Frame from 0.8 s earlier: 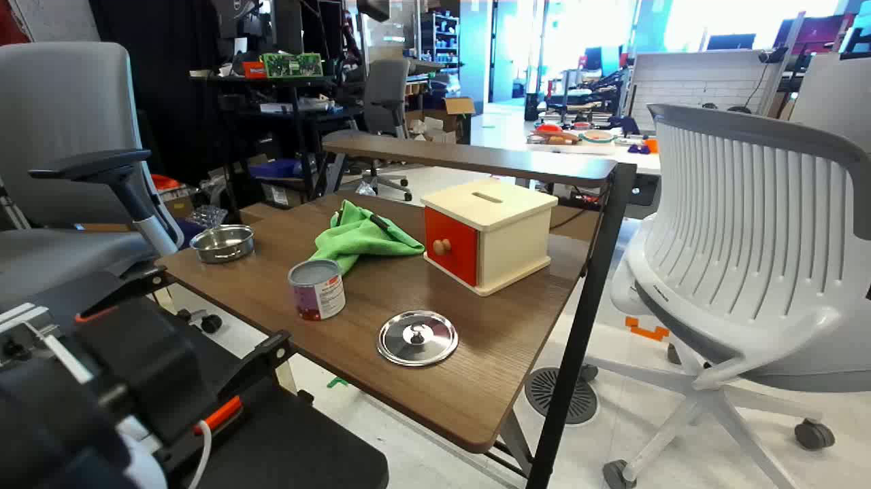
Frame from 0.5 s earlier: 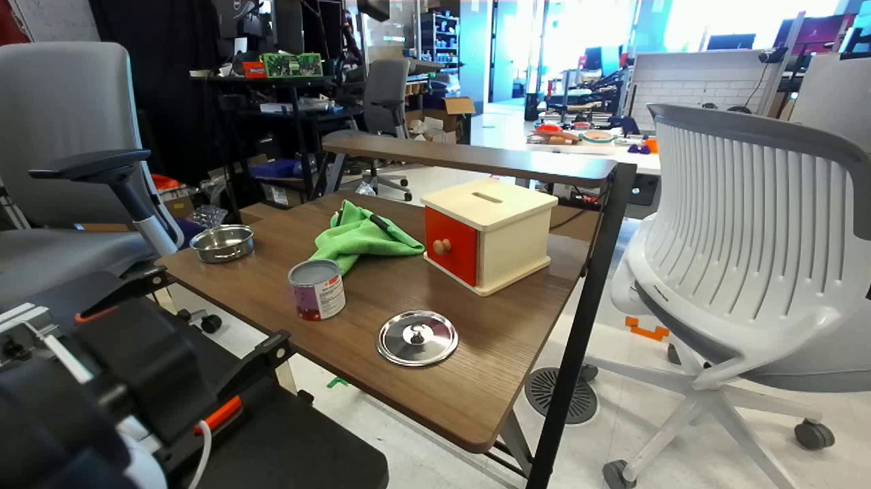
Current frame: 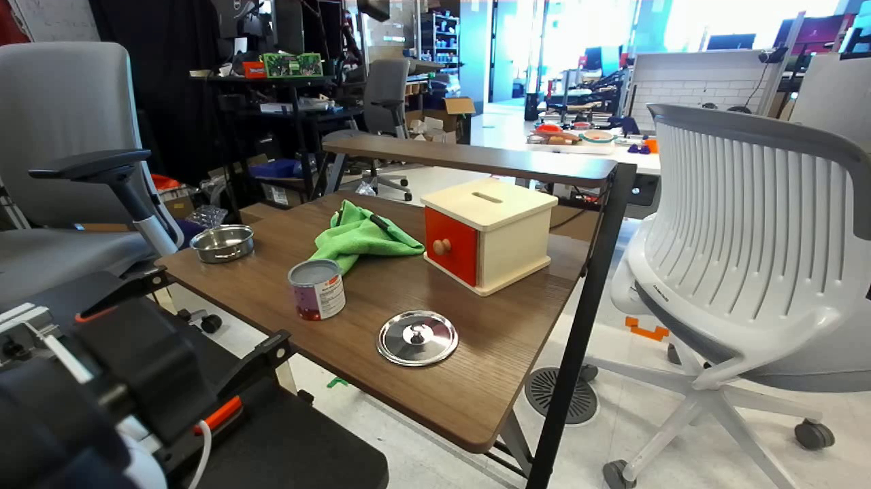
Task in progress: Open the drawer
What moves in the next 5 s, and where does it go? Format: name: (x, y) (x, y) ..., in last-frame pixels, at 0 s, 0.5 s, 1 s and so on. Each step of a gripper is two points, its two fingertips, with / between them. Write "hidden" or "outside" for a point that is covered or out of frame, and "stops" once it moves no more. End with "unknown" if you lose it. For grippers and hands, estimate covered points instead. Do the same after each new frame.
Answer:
gripper: (375, 12)/(294, 49) (415, 69)/(342, 95) (414, 190)/(359, 180) (414, 252)/(371, 227) (425, 263)/(383, 241) (434, 268)/(392, 246) (442, 269)/(400, 248) (450, 263)/(409, 243) (447, 259)/(421, 246) (446, 260)/(435, 254) (442, 262)/(430, 256)

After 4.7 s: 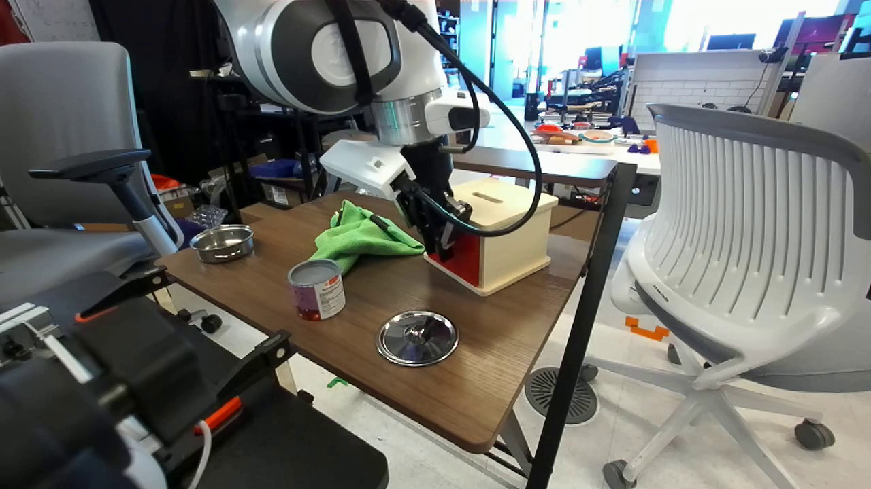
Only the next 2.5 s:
red-fronted wooden drawer: (483, 239) (464, 247) (447, 254) (443, 257) (438, 259) (435, 261)
gripper: (446, 260)/(434, 254) (433, 266)/(422, 260) (401, 281)/(390, 274) (388, 291)/(372, 281) (385, 307)/(344, 284) (395, 273)/(349, 253)

